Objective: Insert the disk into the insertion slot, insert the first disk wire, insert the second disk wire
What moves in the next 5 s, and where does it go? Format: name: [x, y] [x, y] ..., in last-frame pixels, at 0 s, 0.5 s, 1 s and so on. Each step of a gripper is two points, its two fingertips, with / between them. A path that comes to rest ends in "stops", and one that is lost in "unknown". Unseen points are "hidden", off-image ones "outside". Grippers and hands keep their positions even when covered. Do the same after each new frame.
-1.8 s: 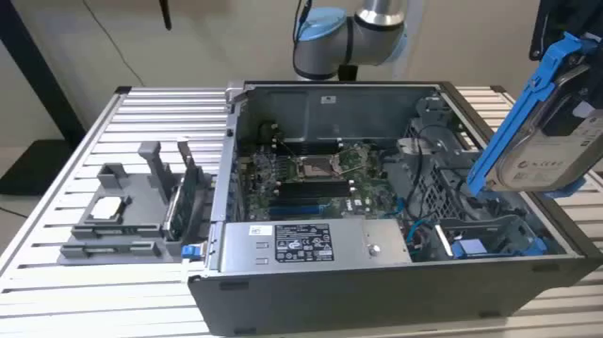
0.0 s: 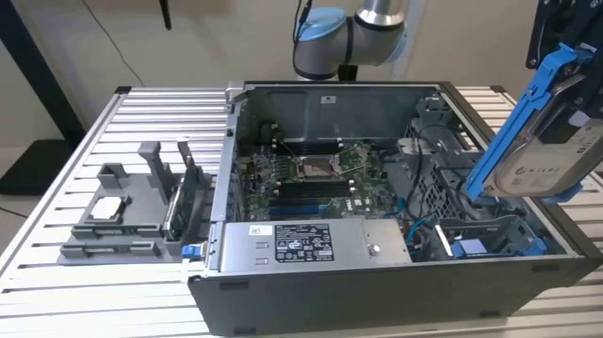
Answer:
hard disk in blue caddy: [556, 131] [553, 139] [549, 146] [546, 152] [546, 153] [546, 153] [545, 155] [542, 160] [539, 164] [535, 169] [532, 174]
gripper: [532, 125]/[549, 140] [528, 133]/[545, 148] [525, 139]/[540, 155] [521, 145]/[536, 161] [519, 147]/[535, 162] [519, 147]/[534, 162] [519, 147]/[534, 163] [515, 153]/[530, 168] [511, 159]/[526, 175] [511, 163]/[525, 179] [508, 168]/[522, 183]

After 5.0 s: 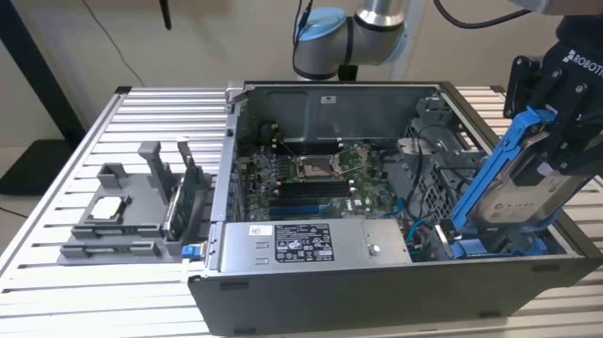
hard disk in blue caddy: [532, 174] [531, 176] [529, 177] [528, 179] [528, 179] [528, 179] [526, 181] [522, 183] [521, 185] [519, 187] [517, 189]
gripper: [508, 168]/[522, 183] [505, 171]/[519, 187] [504, 172]/[517, 188] [504, 172]/[517, 188] [503, 172]/[516, 188] [503, 172]/[516, 188] [502, 173]/[514, 189] [499, 176]/[511, 191] [499, 176]/[511, 192] [498, 179]/[509, 194] [496, 180]/[507, 196]

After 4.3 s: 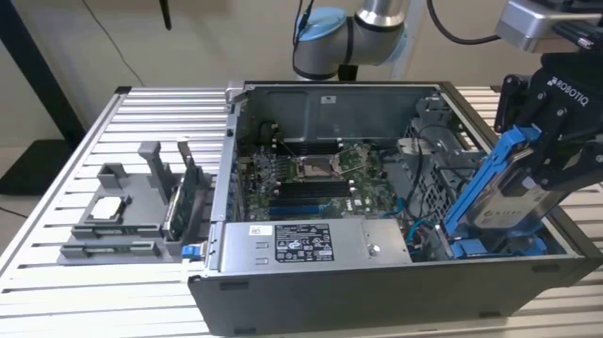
hard disk in blue caddy: [520, 186] [518, 188] [516, 191] [514, 194] [512, 196] [504, 206] [494, 221] [483, 235] [475, 247] stops
gripper: [498, 178]/[510, 193] [497, 180]/[508, 195] [493, 182]/[505, 198] [493, 184]/[504, 200] [490, 188]/[501, 203] [487, 193]/[497, 209] [485, 195]/[495, 211] [484, 194]/[496, 212] [483, 189]/[500, 214] [485, 186]/[502, 211] [486, 183]/[503, 208]

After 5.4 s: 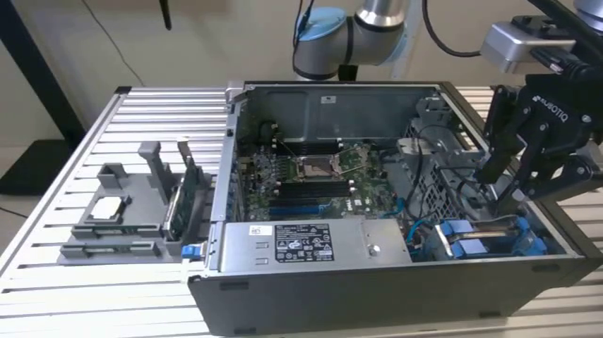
gripper: [485, 180]/[502, 204] [483, 174]/[499, 197] [482, 170]/[498, 193] [484, 165]/[500, 188] [485, 161]/[501, 183] [484, 157]/[499, 178] [481, 160]/[496, 181] [478, 160]/[492, 181] [477, 162]/[490, 180] [478, 163]/[488, 179] [481, 168]/[485, 174]

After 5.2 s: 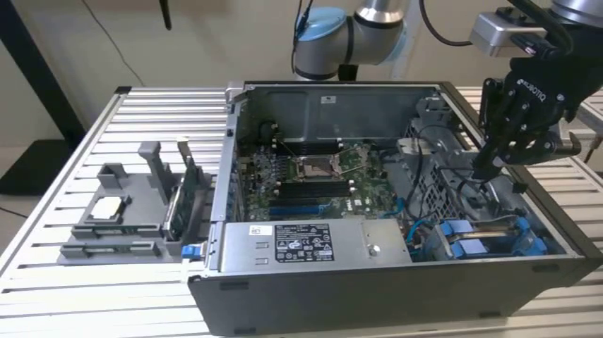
black disk cable with connector: [463, 170] [463, 171] [463, 172] [464, 175] [465, 178] [465, 180] [465, 182] stops
gripper: [481, 168]/[485, 174] [481, 169]/[485, 175] [483, 173]/[487, 178] [486, 178]/[490, 184] [488, 183]/[492, 189] [489, 187]/[493, 193] [489, 191]/[493, 197] [488, 196]/[492, 202] [487, 199]/[491, 205] [488, 202]/[492, 208] [491, 203]/[495, 209]

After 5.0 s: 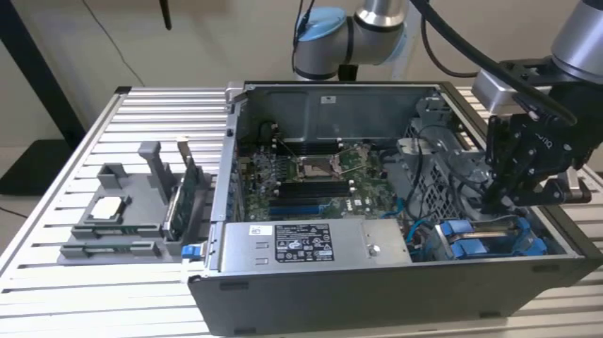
gripper: [491, 203]/[495, 209] [493, 205]/[497, 211] [493, 205]/[497, 211] [493, 205]/[497, 211] [497, 205]/[501, 212] [499, 207]/[503, 213] [499, 209]/[503, 215] [499, 211]/[503, 217] stops

